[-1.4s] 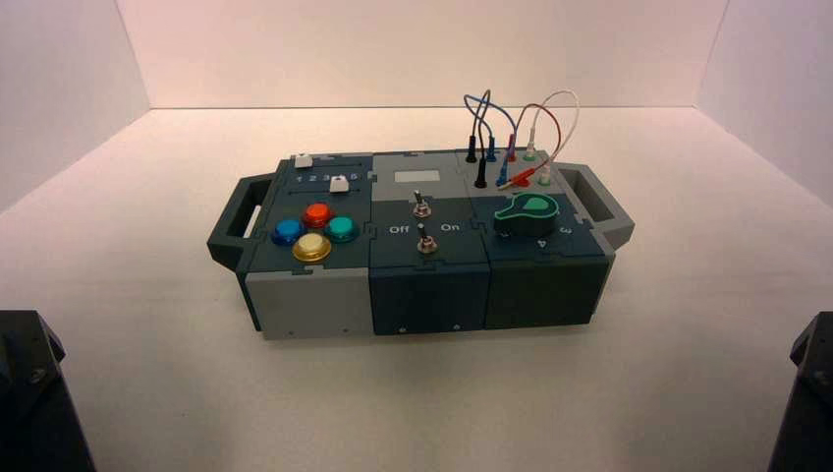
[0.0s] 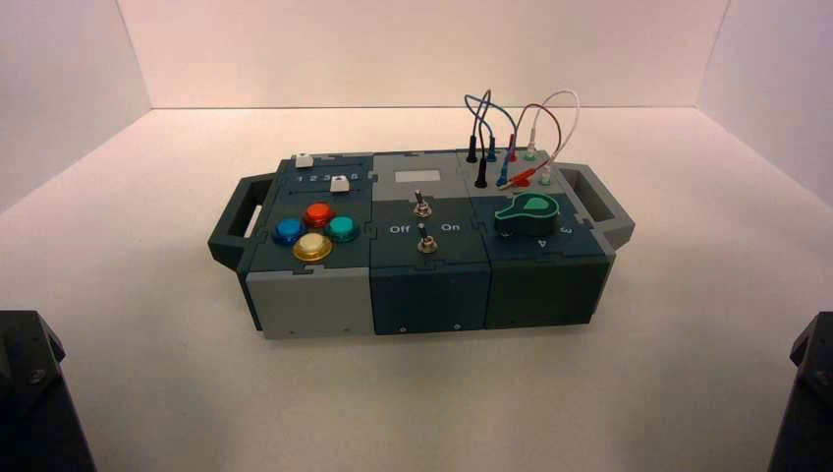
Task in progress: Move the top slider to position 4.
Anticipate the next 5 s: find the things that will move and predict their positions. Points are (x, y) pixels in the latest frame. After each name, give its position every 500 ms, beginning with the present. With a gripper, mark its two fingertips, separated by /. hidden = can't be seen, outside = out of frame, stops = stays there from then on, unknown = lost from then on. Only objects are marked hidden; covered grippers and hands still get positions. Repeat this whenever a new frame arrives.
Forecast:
robot's left gripper: outside (195, 28)/(195, 28) (209, 51)/(209, 51) (211, 66)/(211, 66) (220, 86)/(221, 86) (225, 88)/(225, 88) (231, 95)/(232, 95) (250, 98)/(250, 98) (261, 128)/(261, 128) (279, 140)/(279, 140) (288, 148)/(288, 148)
robot's right gripper: outside outside (587, 20)/(587, 20) (535, 51)/(535, 51) (488, 58)/(488, 58) (455, 72)/(455, 72) (425, 96)/(425, 96) stops

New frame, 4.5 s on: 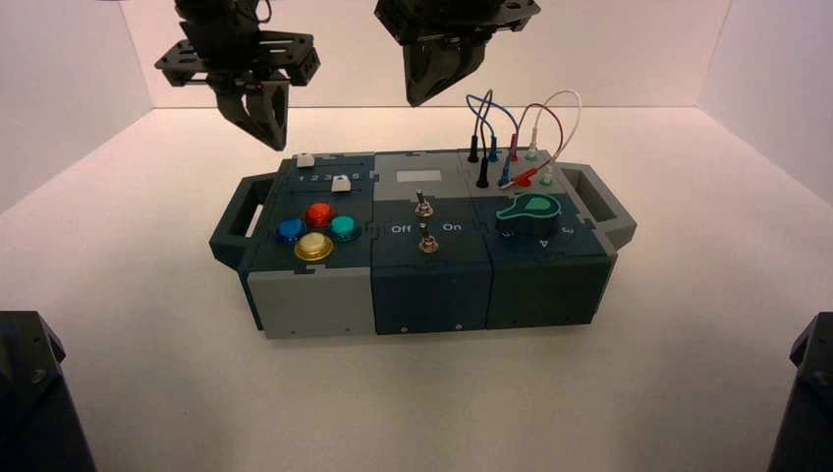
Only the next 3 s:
white slider knob: (303, 160) (303, 160) (310, 160) (315, 160) (324, 159) (332, 159) (338, 159)
robot's left gripper: (279, 140)/(279, 140) (288, 148)/(288, 148) (297, 152)/(297, 152) (305, 155)/(305, 155) (313, 154)/(313, 154) (324, 154)/(324, 154) (331, 154)/(331, 154)

